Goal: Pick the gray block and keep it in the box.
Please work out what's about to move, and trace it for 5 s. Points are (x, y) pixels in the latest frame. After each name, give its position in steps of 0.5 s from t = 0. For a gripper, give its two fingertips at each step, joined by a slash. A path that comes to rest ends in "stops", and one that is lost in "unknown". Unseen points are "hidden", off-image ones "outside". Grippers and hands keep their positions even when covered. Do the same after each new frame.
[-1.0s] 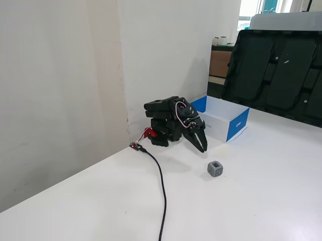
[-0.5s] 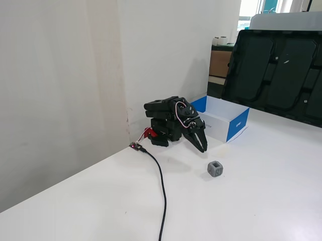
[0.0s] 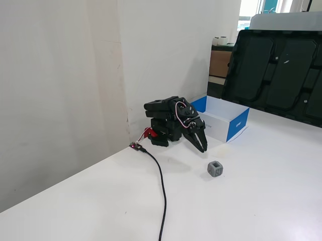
gray block: (215, 169) (215, 169) (215, 169) (215, 169) (215, 169) (215, 169) (215, 169) (216, 169) (216, 168) (217, 168) (223, 157)
gripper: (204, 154)/(204, 154) (204, 154)/(204, 154) (205, 153)/(205, 153) (206, 151)/(206, 151) (207, 149)/(207, 149) (208, 151)/(211, 151) (210, 156)/(220, 159) (212, 162)/(221, 167) (212, 166)/(221, 172) (214, 166)/(219, 170) (215, 165)/(219, 168)

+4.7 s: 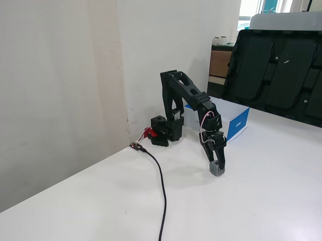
gray block: (217, 168) (227, 150) (236, 117) (232, 97) (227, 105) (222, 119) hidden hidden hidden hidden hidden
gripper: (214, 166)/(219, 169) (222, 154)/(228, 156) (234, 117)/(241, 114) (228, 99)/(234, 95) (218, 94)/(223, 90) (216, 96)/(222, 90) (226, 106)/(226, 106) (224, 125)/(224, 125) (209, 142)/(209, 142) (208, 144)/(208, 144) (203, 150)/(203, 150)

